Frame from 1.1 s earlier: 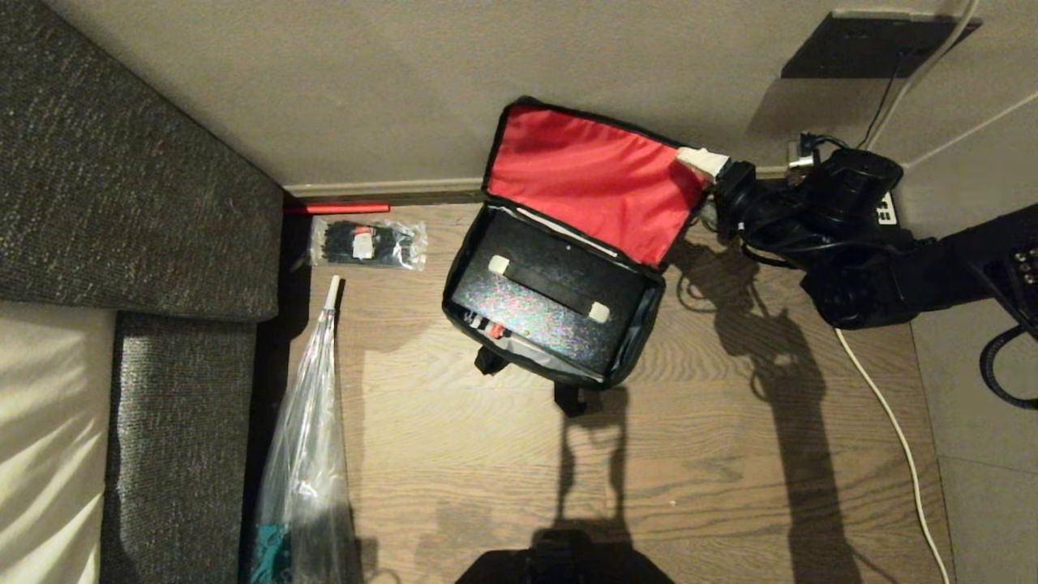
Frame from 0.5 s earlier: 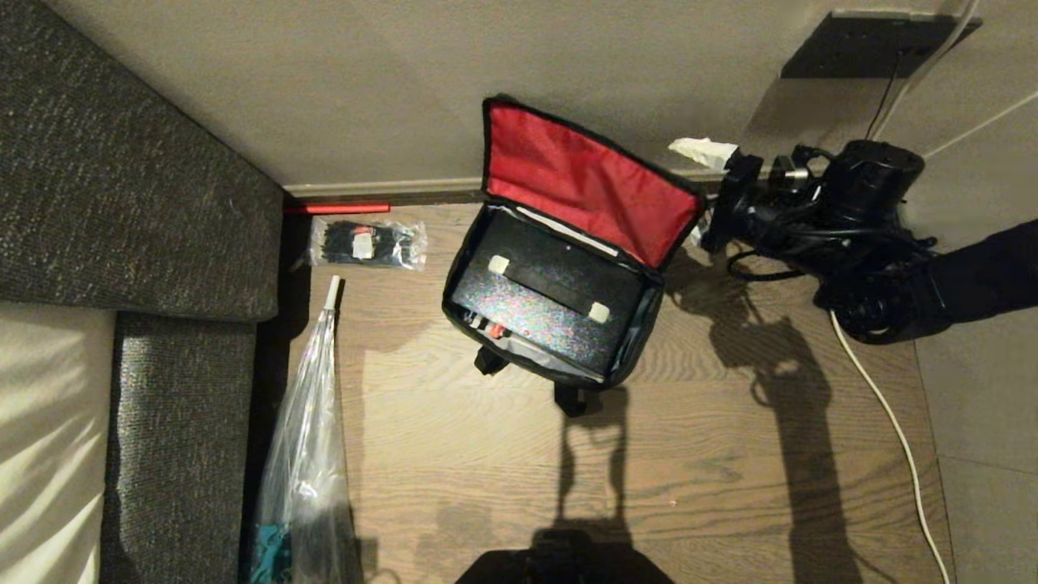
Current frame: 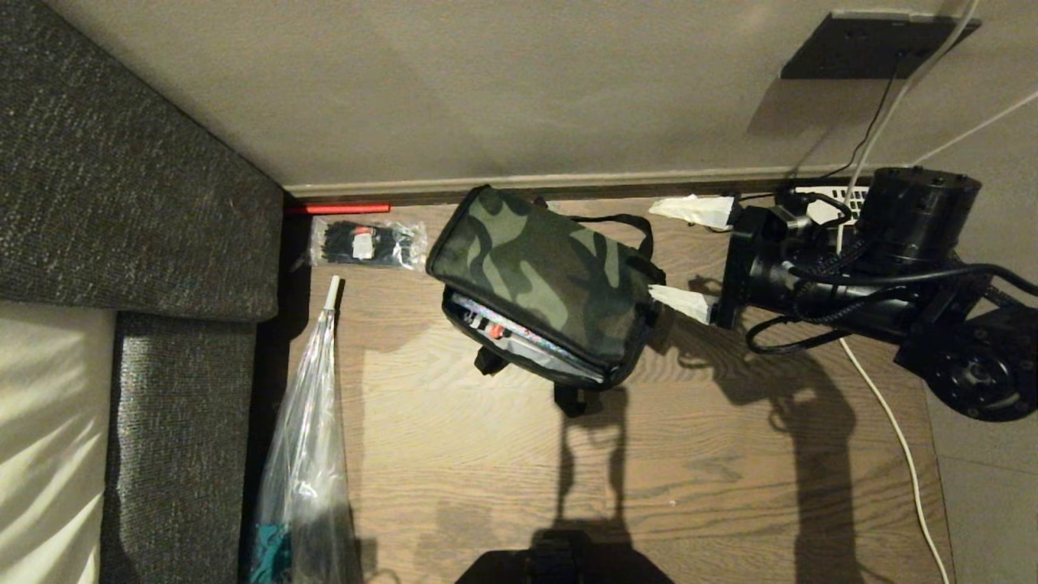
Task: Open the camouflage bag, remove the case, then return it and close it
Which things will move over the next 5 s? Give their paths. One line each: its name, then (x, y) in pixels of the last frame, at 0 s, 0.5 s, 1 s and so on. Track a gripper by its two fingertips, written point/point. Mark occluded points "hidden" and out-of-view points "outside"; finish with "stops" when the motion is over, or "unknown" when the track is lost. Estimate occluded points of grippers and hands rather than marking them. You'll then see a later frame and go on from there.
robot's right gripper: (653, 201)/(652, 281) (666, 229)/(678, 293) (714, 274)/(721, 320) (794, 410)/(791, 416) (943, 555)/(943, 554) outside outside outside outside stops

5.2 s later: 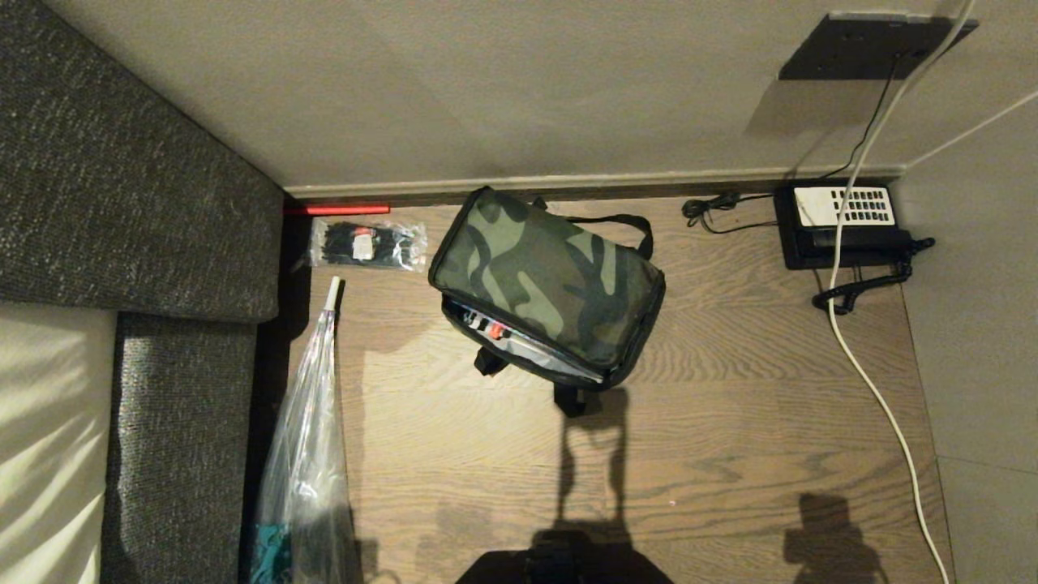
camouflage bag: (548, 290) (548, 294) (547, 315) (545, 339) (545, 363) (543, 386) (543, 409) (544, 433) (545, 457) (545, 481) (545, 488)

